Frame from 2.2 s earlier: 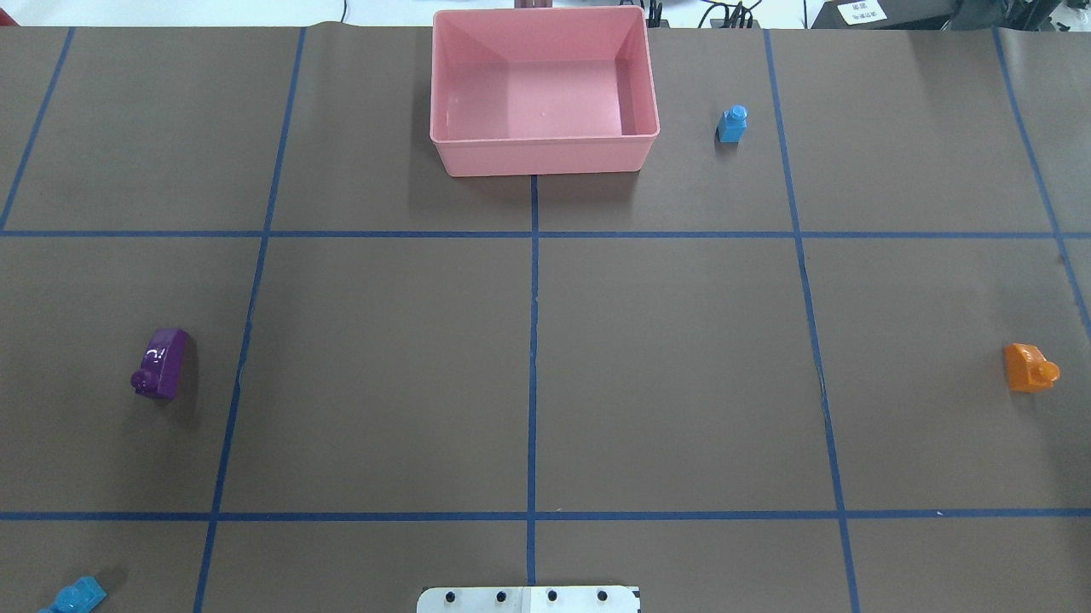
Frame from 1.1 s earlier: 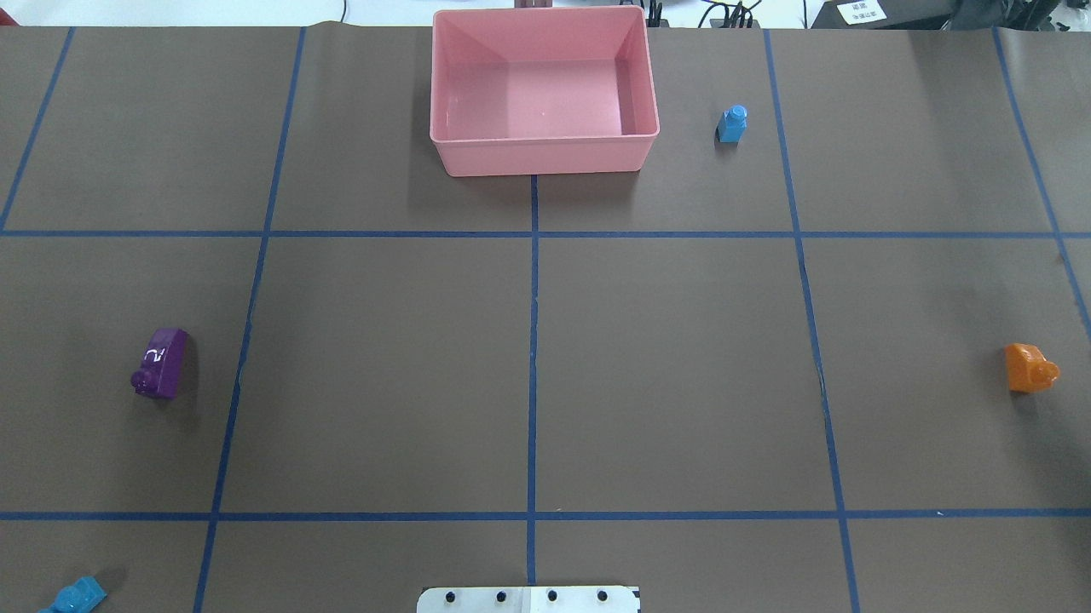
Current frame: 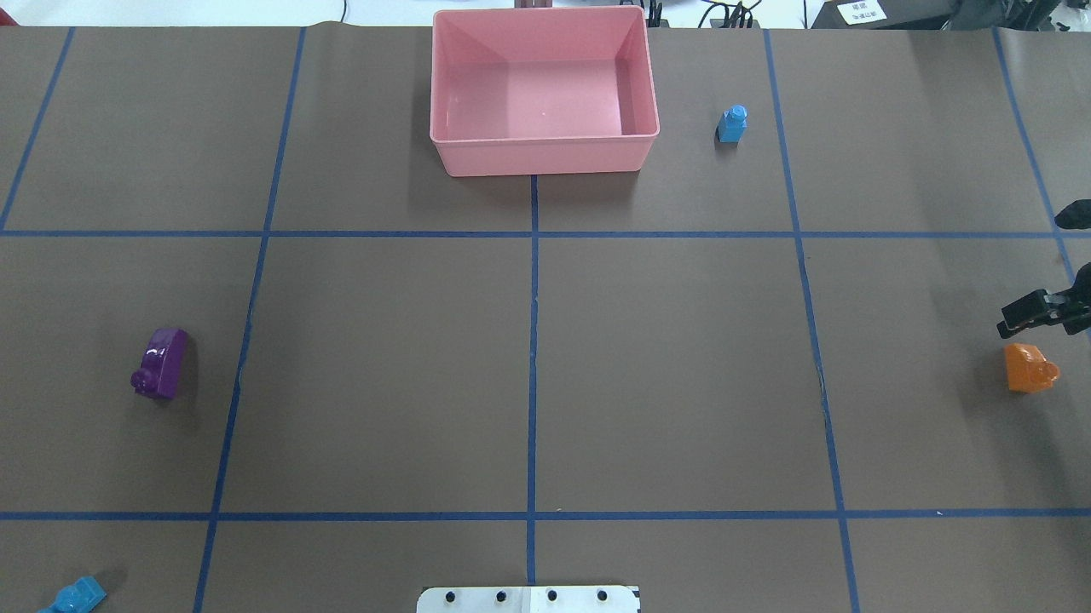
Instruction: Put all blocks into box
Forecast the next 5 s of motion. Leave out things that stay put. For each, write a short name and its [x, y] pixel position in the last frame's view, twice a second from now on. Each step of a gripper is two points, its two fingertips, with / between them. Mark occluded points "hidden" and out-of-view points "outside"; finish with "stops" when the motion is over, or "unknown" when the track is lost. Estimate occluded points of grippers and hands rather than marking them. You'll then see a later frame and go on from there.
orange block: [1030, 368] [1030, 368] [1028, 361] [1002, 255] [975, 148] [947, 42] [823, 13] [702, 3] [650, 9] [601, 44] [561, 85]
purple block: [160, 364] [160, 364] [160, 364] [160, 364] [160, 364] [160, 364] [160, 364] [160, 364] [162, 371] [166, 332] [175, 229]
robot's left gripper: outside outside outside outside outside/[14, 223] [46, 300]/[114, 297] [116, 340]/[180, 337] [140, 363]/[193, 363] [156, 372]/[180, 372] [155, 354]/[178, 353] [183, 243]/[207, 238]
robot's right gripper: [1002, 332]/[1063, 328] [1008, 368]/[1069, 364] [1005, 380]/[1039, 379] [1011, 337]/[1034, 337] [1007, 216]/[1030, 220] [920, 60]/[946, 66] outside outside/[714, 1] [631, 16]/[656, 14] [592, 31]/[614, 27] [551, 27]/[608, 23]

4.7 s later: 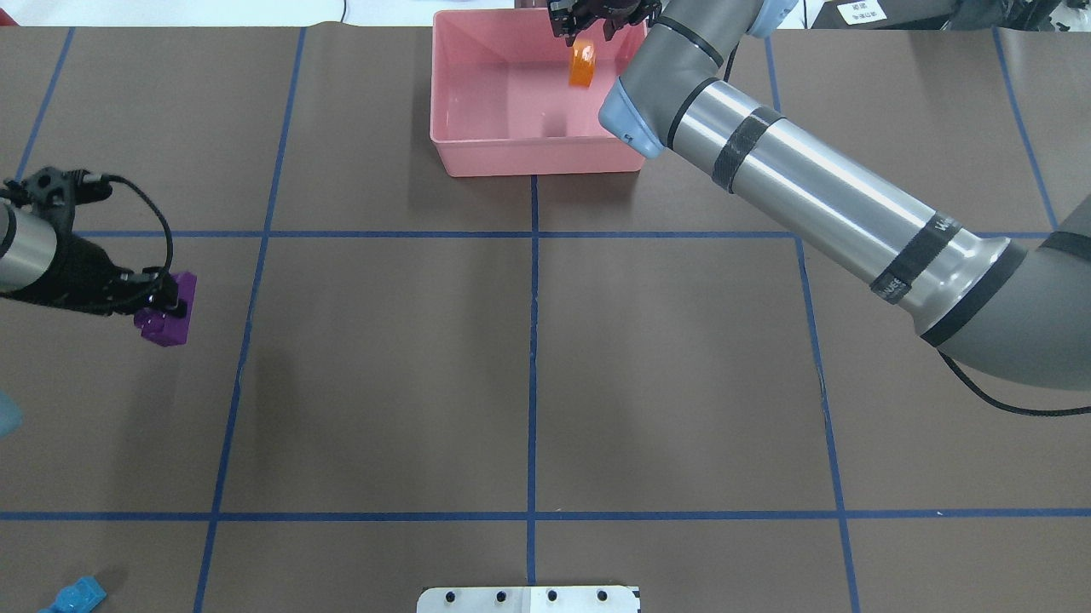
orange block: [581, 63] [547, 100] [534, 114] stops
purple block: [167, 308] [181, 177] [254, 59] [382, 3] [474, 17] [508, 41] [517, 64] [491, 111] stops
small blue block: hidden [731, 124] [731, 124] [731, 124] [731, 124] [731, 124] [731, 124] [731, 124] [731, 124] [734, 90] [737, 56]
robot's left gripper: [164, 318]/[187, 315] [181, 190]/[205, 182] [231, 63]/[257, 48] outside [469, 14]/[493, 0] [507, 44]/[529, 33] [508, 63]/[528, 53] [494, 78]/[548, 53] [499, 68]/[556, 43] [448, 39]/[517, 20] [215, 112]/[295, 118]
robot's right gripper: [575, 37]/[603, 33] [555, 7]/[618, 7] outside [753, 75]/[812, 60] [727, 115]/[781, 101] [716, 132]/[768, 119] [722, 139]/[771, 126] [709, 127]/[756, 115] [711, 125]/[752, 115] [723, 121]/[742, 116] [725, 67]/[746, 64]

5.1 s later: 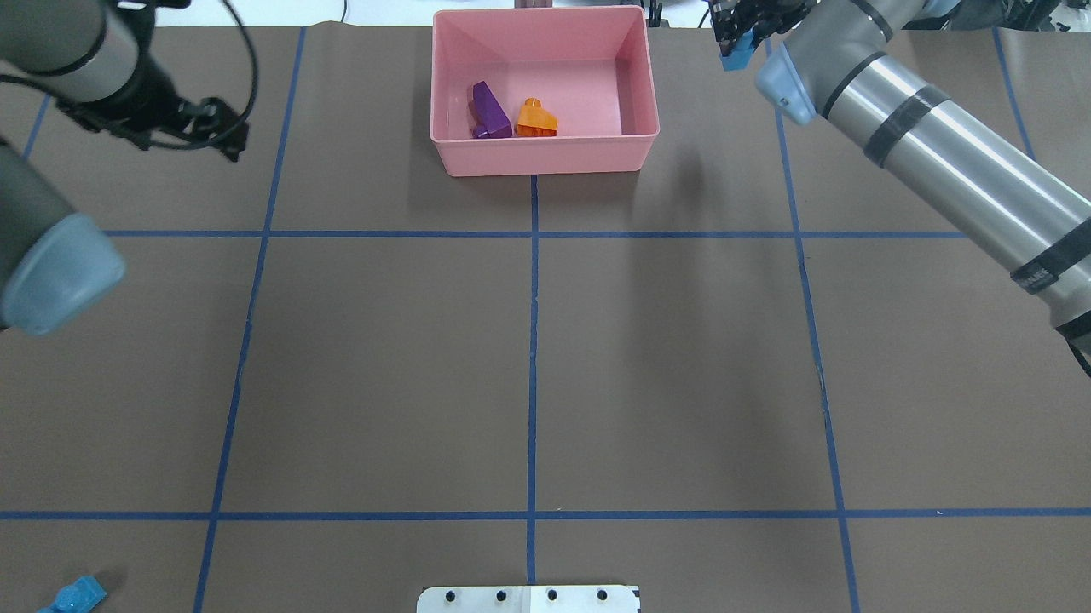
small blue block: [738, 48] [667, 31] [599, 17] [587, 50] [580, 76] [598, 66] stops
long blue block: [73, 601] [73, 601] [73, 601] [73, 601] [73, 601] [73, 601] [73, 601] [73, 601] [73, 601] [73, 601] [46, 599]
robot's left gripper: [158, 143]/[239, 154] outside/[36, 301] outside outside outside outside/[62, 611] [22, 597]/outside [21, 597]/outside [23, 601]/outside [46, 611]/outside [24, 609]/outside
robot's right gripper: [724, 50]/[746, 47] outside [586, 15]/[609, 14] [567, 33]/[590, 31] [552, 18]/[612, 16] outside [686, 34]/[767, 28] [813, 101]/[900, 88] [895, 152]/[983, 134] [983, 194]/[1066, 168] [1074, 232]/outside

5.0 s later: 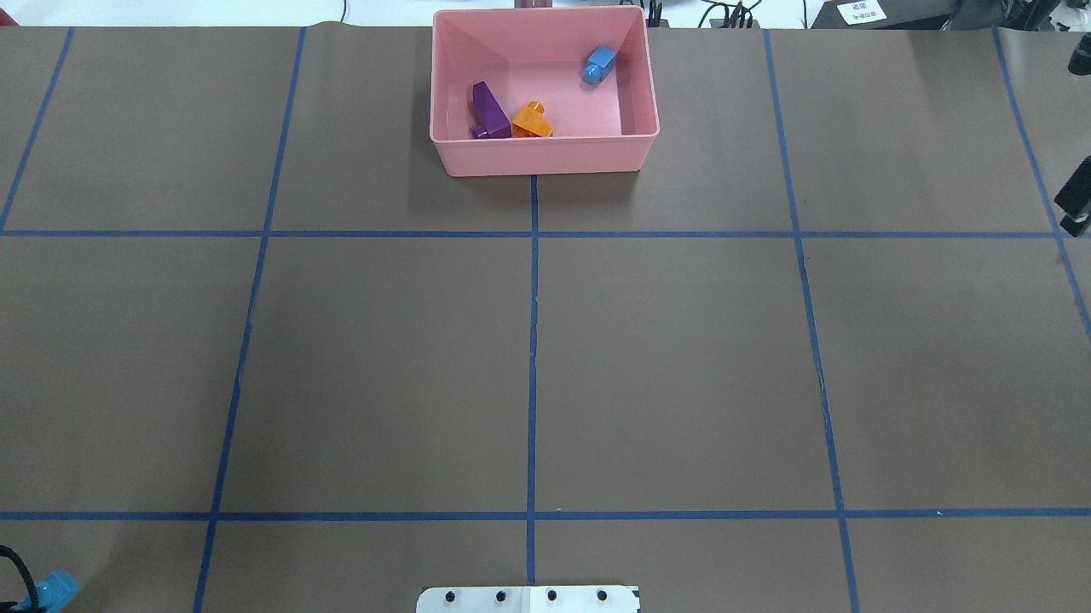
long blue block: [48, 599] [22, 589] [26, 560] [113, 443] [210, 298] [279, 205] [315, 173] [384, 117] [441, 78] [499, 39] [533, 40]
robot's left gripper: [27, 609]/outside [0, 599]/[25, 603] [12, 560]/[36, 561] [113, 422]/[135, 421] [207, 283]/[231, 278] [274, 189]/[298, 183] [308, 159]/[332, 152] [379, 96]/[403, 88] [449, 39]/[471, 29] [492, 5]/outside [527, 23]/[546, 12]
robot's right gripper: [1069, 231]/outside outside outside outside outside outside outside outside outside outside outside

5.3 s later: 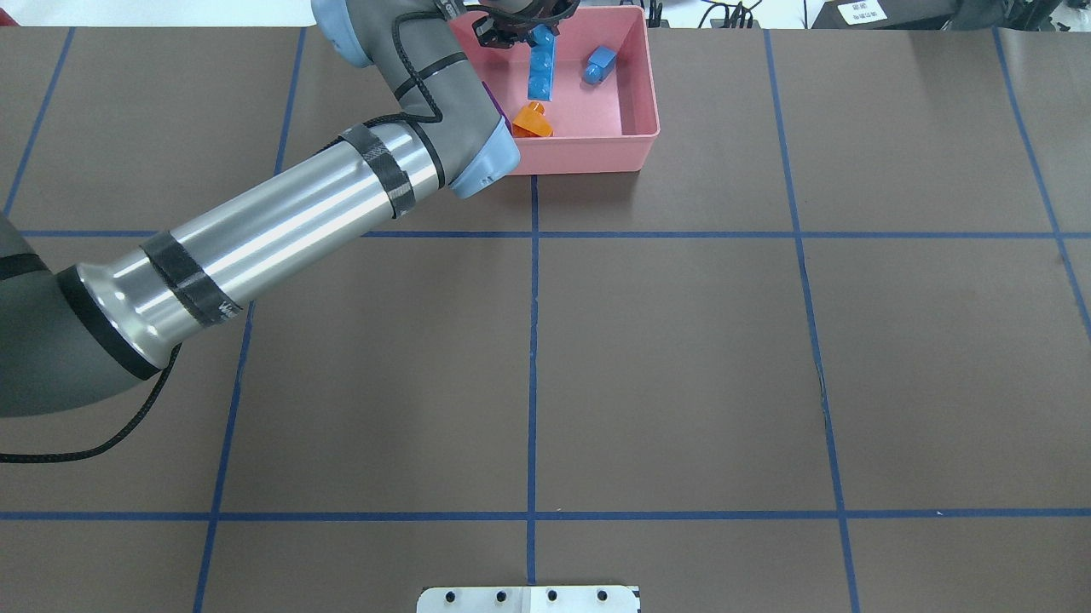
long blue block: [542, 54] [614, 110] [624, 112] [624, 112] [624, 112] [624, 112] hidden [624, 112] stops
green block: hidden hidden [1084, 177] [951, 89] [779, 21] [633, 28] [574, 54] [562, 96] [563, 119] stops
robot's left gripper: [533, 39]/[553, 29] [527, 56]/[585, 29] [481, 55]/[548, 37] [288, 70]/[361, 82] [91, 105]/[169, 133] outside outside outside outside outside outside
robot's right gripper: outside outside outside [957, 40]/[985, 49] outside outside/[644, 2] [562, 23]/[586, 24] [545, 1]/[606, 2] outside [935, 54]/[1002, 32] outside

